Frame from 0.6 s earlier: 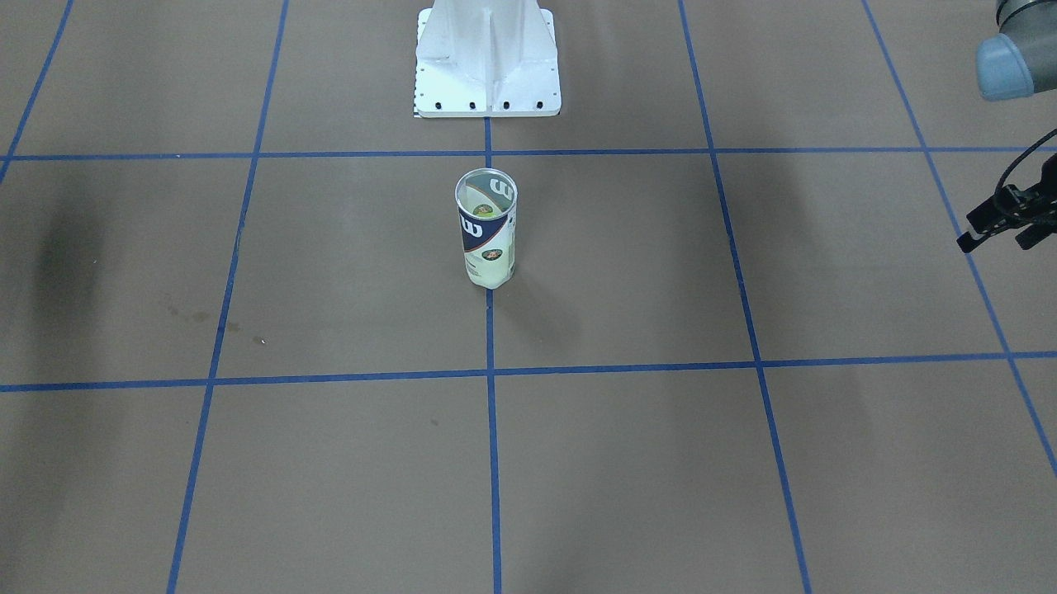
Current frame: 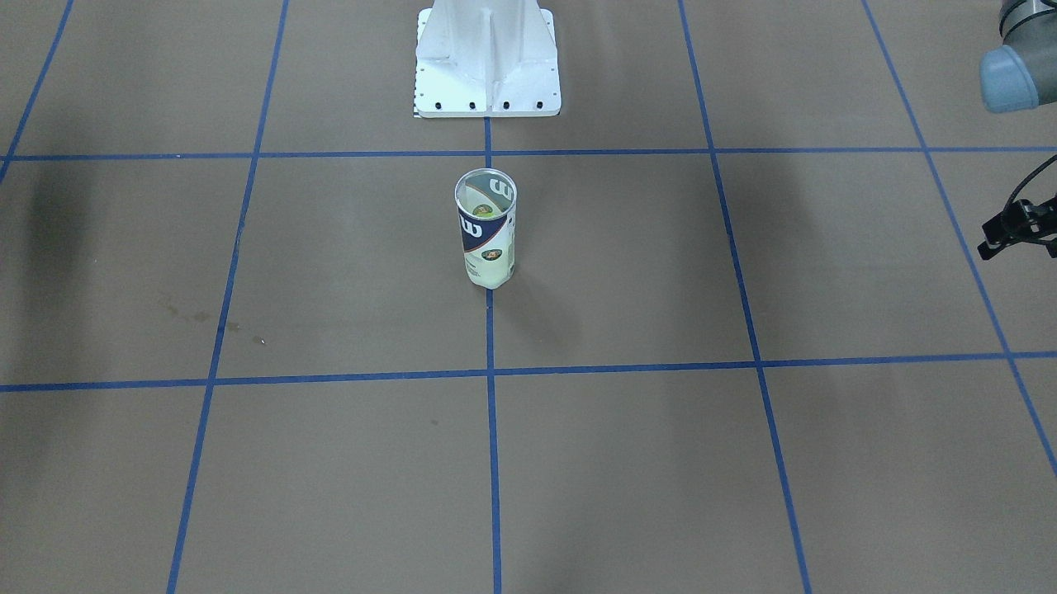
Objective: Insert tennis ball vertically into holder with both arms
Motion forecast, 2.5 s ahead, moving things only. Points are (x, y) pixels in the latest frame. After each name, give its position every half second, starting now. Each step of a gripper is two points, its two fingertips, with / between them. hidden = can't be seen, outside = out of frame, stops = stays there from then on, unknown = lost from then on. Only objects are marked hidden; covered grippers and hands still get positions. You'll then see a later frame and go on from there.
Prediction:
robot's left gripper: (1045, 253)/(983, 254) (1025, 254)/(966, 251) (1024, 259)/(964, 254) (1034, 263)/(971, 256) stops

